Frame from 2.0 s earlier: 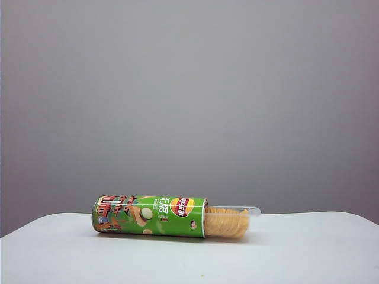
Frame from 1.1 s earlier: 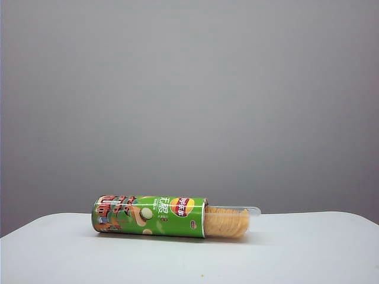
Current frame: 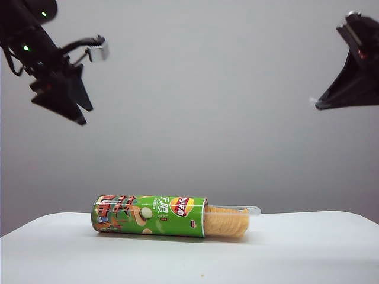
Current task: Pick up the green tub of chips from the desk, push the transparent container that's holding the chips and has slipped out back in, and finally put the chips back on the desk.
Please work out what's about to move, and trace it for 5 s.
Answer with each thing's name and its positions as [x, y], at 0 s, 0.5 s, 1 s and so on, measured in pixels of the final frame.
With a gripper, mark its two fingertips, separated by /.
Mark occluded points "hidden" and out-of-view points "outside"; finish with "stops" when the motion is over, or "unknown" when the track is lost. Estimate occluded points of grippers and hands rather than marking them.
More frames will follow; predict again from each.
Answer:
green tub of chips: [149, 217] [149, 217] [149, 217] [149, 217] [164, 203] [169, 175] [184, 134] [193, 133] [193, 133] [196, 133] [213, 133]
transparent tray of chips: [201, 221] [201, 221] [201, 221] [201, 221] [217, 206] [223, 177] [242, 129] [253, 127] [252, 128] [247, 129] [221, 132]
robot's left gripper: [92, 108]/[85, 123] [136, 160]/[125, 178] [135, 194]/[124, 212] [139, 213]/[128, 235] [151, 214]/[145, 228] [154, 181]/[149, 191] [168, 145]/[163, 153] [177, 144]/[173, 152] [178, 144]/[175, 152] [180, 144]/[176, 151] [198, 143]/[196, 150]
robot's right gripper: [318, 105]/[318, 106] [304, 109]/[304, 110] [301, 105]/[302, 106] [300, 127]/[301, 128] [300, 126]/[301, 127] [327, 118]/[334, 126] [329, 98]/[337, 124] [318, 92]/[324, 117] [308, 105]/[310, 113] [306, 109]/[307, 111] [273, 117]/[274, 119]

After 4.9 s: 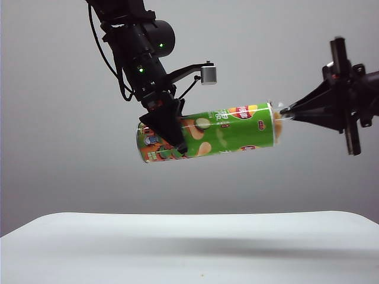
green tub of chips: [206, 133] [205, 142] [184, 159] [165, 179] [156, 220] [158, 224] stops
transparent tray of chips: [223, 131] [208, 143] [187, 159] [168, 179] [159, 220] [161, 224] stops
robot's left gripper: [193, 143]/[191, 150] [205, 142]/[203, 150] [196, 144]/[195, 151] [148, 190]/[146, 196] [138, 232]/[137, 241] [140, 232]/[140, 246] [142, 208]/[143, 222] [145, 137]/[152, 148] [88, 56]/[105, 62] outside outside
robot's right gripper: [280, 113]/[281, 115] [268, 119]/[268, 120] [264, 89]/[273, 130] [284, 90]/[290, 125] [287, 107]/[289, 112] [291, 117]/[292, 120] [296, 139]/[297, 140] [294, 148]/[295, 149] [317, 68]/[318, 69] outside outside

